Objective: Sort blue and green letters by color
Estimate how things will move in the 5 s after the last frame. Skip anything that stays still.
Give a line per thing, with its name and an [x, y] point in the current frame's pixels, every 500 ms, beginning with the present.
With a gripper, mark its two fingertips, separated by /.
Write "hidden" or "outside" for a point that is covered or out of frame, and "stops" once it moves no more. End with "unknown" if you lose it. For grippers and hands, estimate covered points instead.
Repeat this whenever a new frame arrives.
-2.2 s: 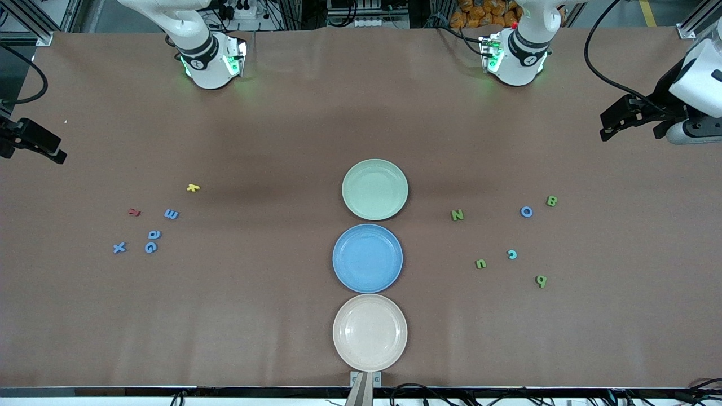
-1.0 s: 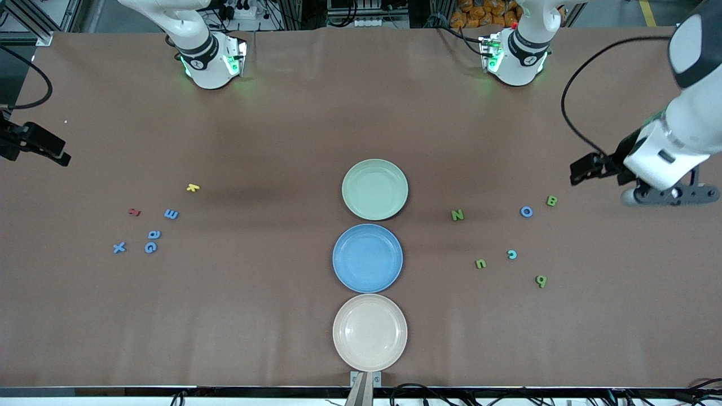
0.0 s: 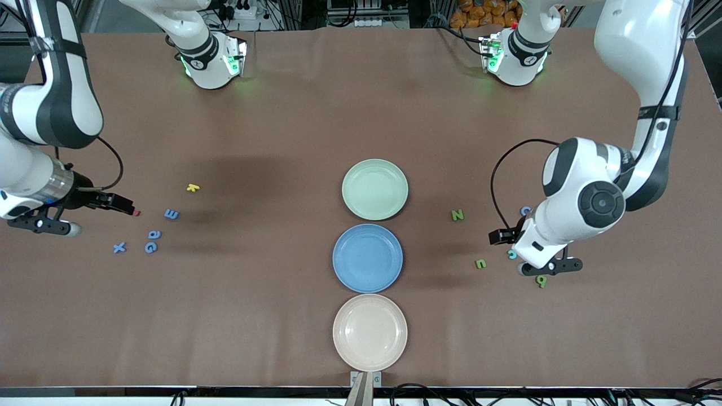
blue letter E: [171, 214] [171, 214] [171, 214] [171, 214] [171, 214] [171, 214] [171, 214] [171, 214] [174, 219] [203, 235] [247, 246]
robot's left gripper: [496, 241]/[529, 237] [481, 257]/[505, 251] [481, 264]/[503, 260] [475, 267]/[494, 263] [471, 269]/[490, 265] [473, 269]/[488, 266] [474, 269]/[488, 266] [474, 268]/[487, 266] [477, 268]/[484, 266] [480, 270]/[488, 269] [464, 254]/[472, 251]
robot's right gripper: [96, 205]/[130, 211] [130, 213]/[156, 221] [142, 213]/[167, 221] [152, 213]/[176, 222] [158, 209]/[181, 217] [163, 209]/[180, 215] [166, 210]/[179, 215] [168, 210]/[178, 214] [171, 216]/[182, 220] [190, 234]/[203, 236] [239, 242]/[253, 242]

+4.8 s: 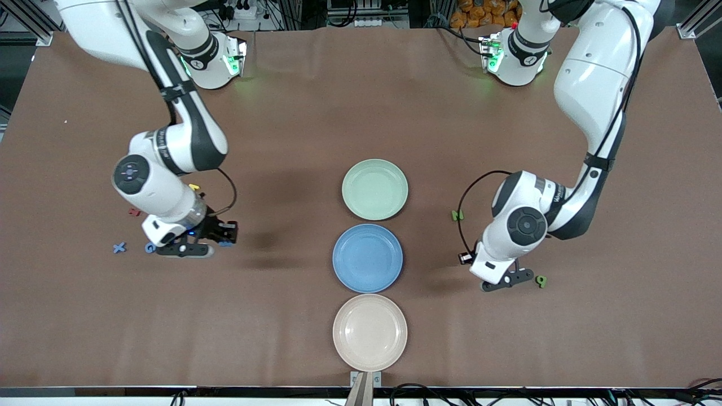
blue letter E: [226, 242] [285, 251] [324, 255] [353, 247] [360, 244] stops
robot's left gripper: [472, 261]/[480, 258] [449, 236]/[457, 233] [421, 213]/[429, 209] [394, 200]/[401, 196] [385, 195]/[392, 190] [378, 206]/[400, 191] [412, 214]/[439, 201] [451, 222]/[477, 214] [448, 218]/[472, 211] stops
robot's right gripper: [220, 240]/[233, 240] [277, 249]/[291, 249] [316, 259]/[329, 258] [349, 247]/[362, 244] [352, 246]/[373, 242] [343, 252]/[373, 247] [277, 276]/[309, 273] [198, 269]/[230, 266] [143, 245]/[175, 242] [123, 236]/[154, 234] [123, 234]/[152, 233]

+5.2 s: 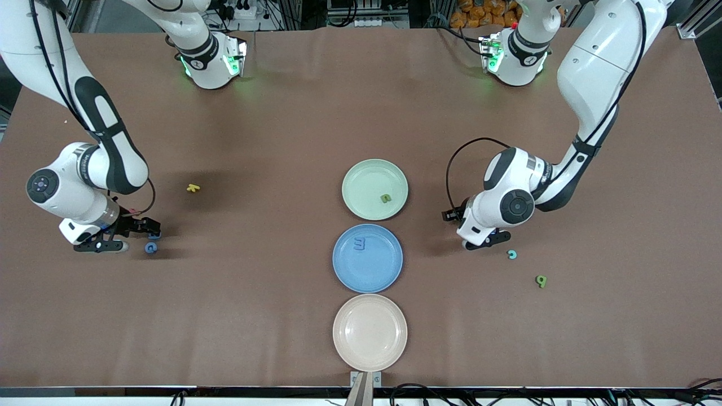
blue lowercase letter g: [155, 235] [155, 235] [155, 235] [155, 238] [164, 243] [193, 251] [251, 259] [301, 263] [339, 255] [363, 245] [369, 242]
robot's left gripper: [448, 215]/[468, 209] [450, 215]/[469, 210] [451, 215]/[466, 211] [454, 216]/[463, 213] [450, 219]/[460, 216] [392, 195]/[402, 190] [364, 190]/[373, 185] [360, 202]/[380, 190] [386, 212]/[415, 201] [448, 232]/[480, 228] [492, 245]/[525, 247]
robot's right gripper: [129, 234]/[157, 233] [137, 233]/[163, 233] [146, 235]/[158, 236] [151, 236]/[161, 237] [156, 238]/[167, 239] [186, 249]/[197, 252] [250, 255]/[260, 259] [300, 262]/[310, 266] [333, 255]/[343, 259] [353, 238]/[368, 244] [344, 237]/[369, 248]

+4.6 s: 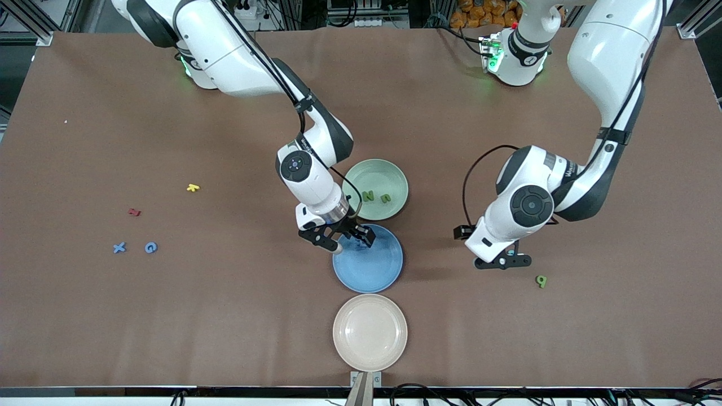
robot's left gripper: [463, 237]/[495, 234] [505, 249]/[538, 253] [526, 264]/[557, 271] [523, 271]/[552, 281] [523, 271]/[550, 279] [524, 272]/[550, 279] [527, 274]/[551, 281] [530, 277]/[553, 284] [533, 278]/[552, 284] [538, 280]/[547, 283] [533, 281]/[541, 284]
robot's right gripper: [351, 237]/[370, 244] [334, 239]/[360, 250] [264, 258]/[292, 266] [176, 257]/[206, 257] [124, 248]/[155, 246] [118, 253]/[147, 252] [127, 256]/[156, 255] [135, 255]/[155, 255] [135, 254]/[155, 254] [138, 250]/[157, 250] [142, 250]/[154, 250]

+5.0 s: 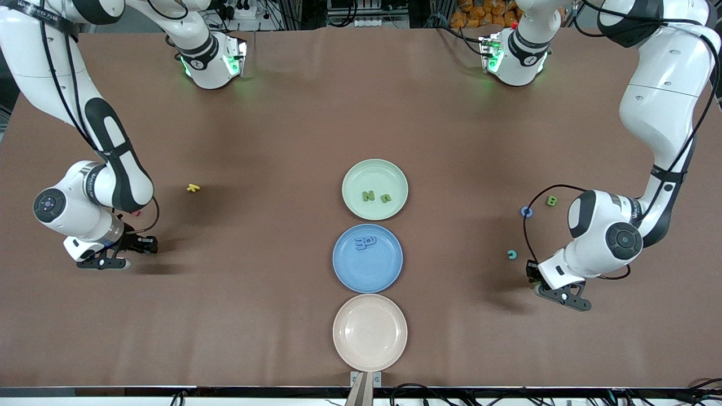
blue capital letter G: [150, 247] [150, 249] [168, 259] [223, 268] [276, 261] [326, 254] [347, 248] [364, 242] stops
green lowercase letter b: [537, 283] hidden hidden hidden hidden hidden hidden [369, 180] stops
robot's left gripper: [532, 280]/[541, 283] [492, 262]/[501, 263] [435, 238]/[444, 238] [391, 212]/[399, 210] [365, 189]/[374, 185] [363, 198]/[389, 187] [411, 213]/[443, 203] [452, 215]/[485, 211] [493, 209]/[525, 209] [509, 204]/[540, 208] [529, 198]/[559, 205]
robot's right gripper: [142, 250]/[154, 250] [144, 251]/[154, 252] [163, 260]/[174, 261] [222, 268]/[232, 270] [282, 261]/[293, 262] [324, 257]/[335, 256] [350, 247]/[361, 246] [350, 243]/[372, 239] [322, 257]/[351, 253] [245, 270]/[274, 265] [155, 267]/[186, 260]

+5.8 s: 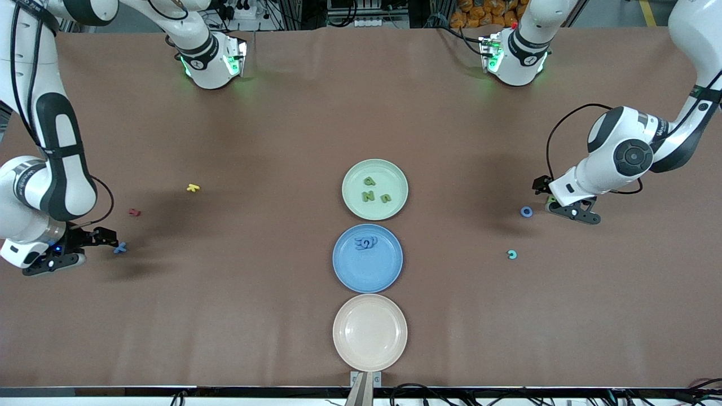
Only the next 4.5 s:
blue letter X: [120, 247] [120, 247] [120, 248] [120, 248] [120, 249] [136, 258] [178, 266] [243, 267] [305, 256] [338, 250]
green capital letter B: [552, 201] [552, 201] [552, 201] [552, 201] [552, 201] [552, 201] [554, 204] [559, 213] [522, 217] hidden
robot's left gripper: [538, 192]/[568, 201] [543, 193]/[571, 203] [543, 196]/[567, 204] [544, 197]/[566, 205] [546, 198]/[565, 205] [546, 199]/[563, 206] [553, 202]/[561, 205] [558, 214]/[567, 217] [522, 219]/[531, 221] [468, 205]/[477, 206]
robot's right gripper: [85, 253]/[116, 244] [91, 249]/[121, 243] [97, 245]/[126, 244] [102, 245]/[129, 245] [114, 247]/[125, 248] [130, 254]/[140, 255] [174, 263]/[184, 266] [241, 263]/[251, 266] [300, 254]/[310, 255] [334, 250]/[345, 251]

